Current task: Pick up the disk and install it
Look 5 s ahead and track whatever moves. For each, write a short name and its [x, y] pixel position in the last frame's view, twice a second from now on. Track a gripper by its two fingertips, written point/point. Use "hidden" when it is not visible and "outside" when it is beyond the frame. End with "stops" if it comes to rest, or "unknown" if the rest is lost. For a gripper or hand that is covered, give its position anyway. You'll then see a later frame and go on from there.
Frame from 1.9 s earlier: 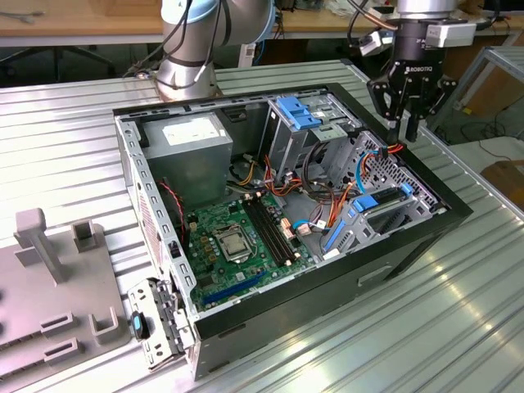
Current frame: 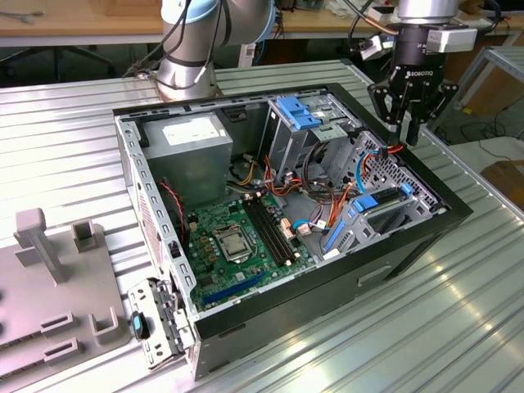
gripper: [396, 142]/[411, 141] [396, 142]/[411, 141] [400, 142]/[407, 141] [401, 146]/[405, 146] [398, 147]/[401, 147] [396, 147]/[400, 147] [395, 148]/[399, 148] [395, 148]/[399, 148] [396, 148]/[400, 148] [399, 143]/[403, 143] [397, 143]/[401, 144]

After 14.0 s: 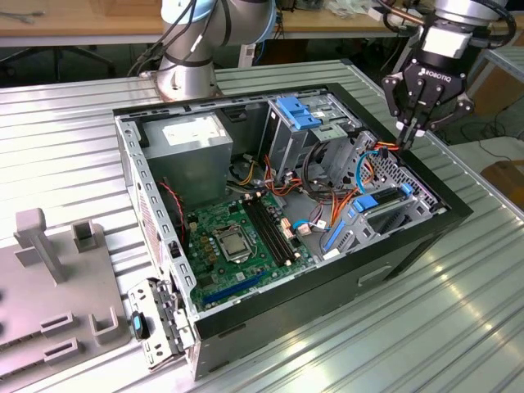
black SATA power connector with coloured wires: [401, 148] [400, 149] [398, 149] [397, 150] [395, 150] [394, 150] [394, 150] [395, 151] [396, 153] [395, 155] [394, 157]
gripper: [402, 142]/[407, 144] [401, 144]/[405, 145] [400, 144]/[404, 146] [398, 144]/[402, 146] [397, 145]/[401, 147] [396, 145]/[400, 147] [397, 145]/[400, 147] [396, 144]/[400, 147] [399, 148]/[403, 150] [398, 151]/[402, 153] [397, 153]/[400, 155]

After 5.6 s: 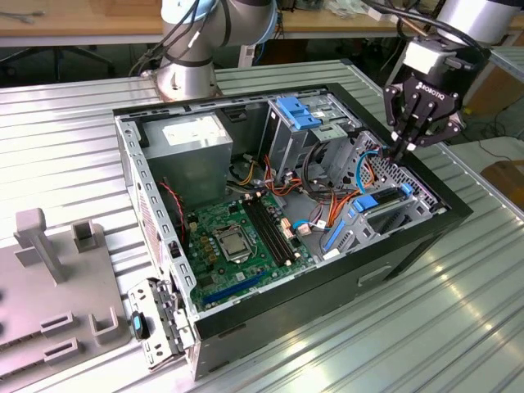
black SATA power connector with coloured wires: [392, 160] [394, 162] [394, 164] [393, 165] [392, 166] [390, 167] [389, 168] [389, 168] [389, 168] [389, 169] [390, 172]
gripper: [396, 152]/[399, 154] [399, 156]/[403, 158] [399, 157]/[402, 160] [398, 158]/[401, 161] [397, 159]/[400, 162] [393, 160]/[397, 163] [393, 161]/[397, 163] [394, 161]/[397, 164] [394, 161]/[397, 164] [393, 161]/[396, 164] [396, 165]/[399, 168]

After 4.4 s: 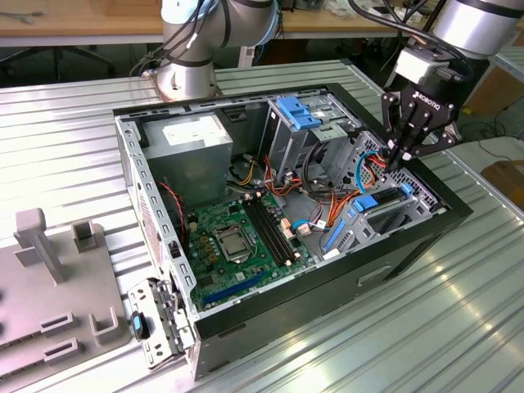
black SATA power connector with coloured wires: [389, 168] [390, 171] [391, 175] [393, 179] [393, 180] [393, 182] [392, 184] [392, 185] stops
gripper: [393, 161]/[396, 164] [394, 163]/[398, 166] [399, 171]/[403, 174] [399, 171]/[402, 174] [398, 172]/[401, 175] [399, 175]/[402, 178] [397, 176]/[400, 179] stops

